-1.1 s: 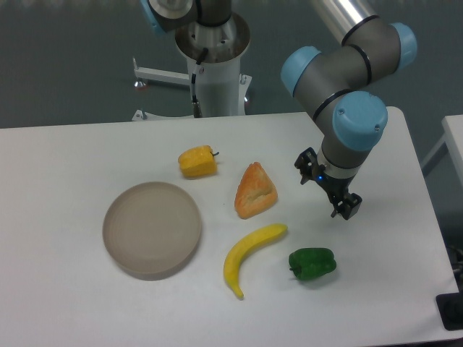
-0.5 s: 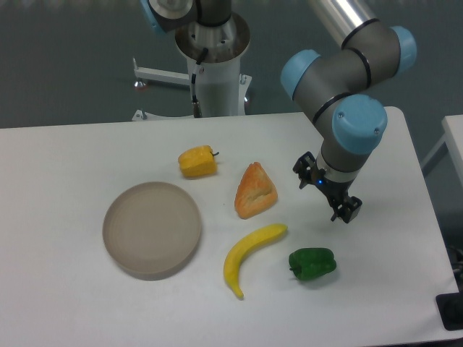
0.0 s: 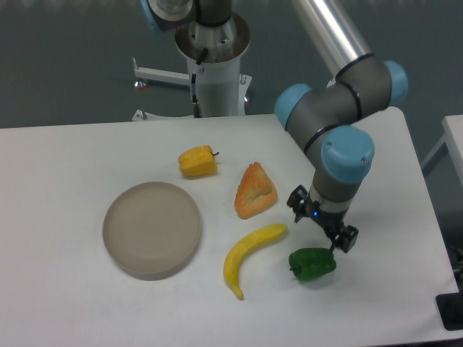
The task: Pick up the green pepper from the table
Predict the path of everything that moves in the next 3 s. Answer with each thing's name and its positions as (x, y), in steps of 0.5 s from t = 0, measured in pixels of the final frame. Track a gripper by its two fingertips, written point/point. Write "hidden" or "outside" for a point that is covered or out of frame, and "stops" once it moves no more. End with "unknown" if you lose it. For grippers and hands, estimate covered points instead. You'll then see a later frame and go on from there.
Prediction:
green pepper: (313, 264) (313, 264) (313, 264) (312, 262) (313, 226) (317, 212) (322, 208)
gripper: (334, 248)/(301, 222) (327, 266)/(299, 236) (326, 276)/(302, 245) (313, 268)/(307, 259) (316, 225)/(309, 217) (324, 212)/(316, 204) (329, 210)/(321, 203)

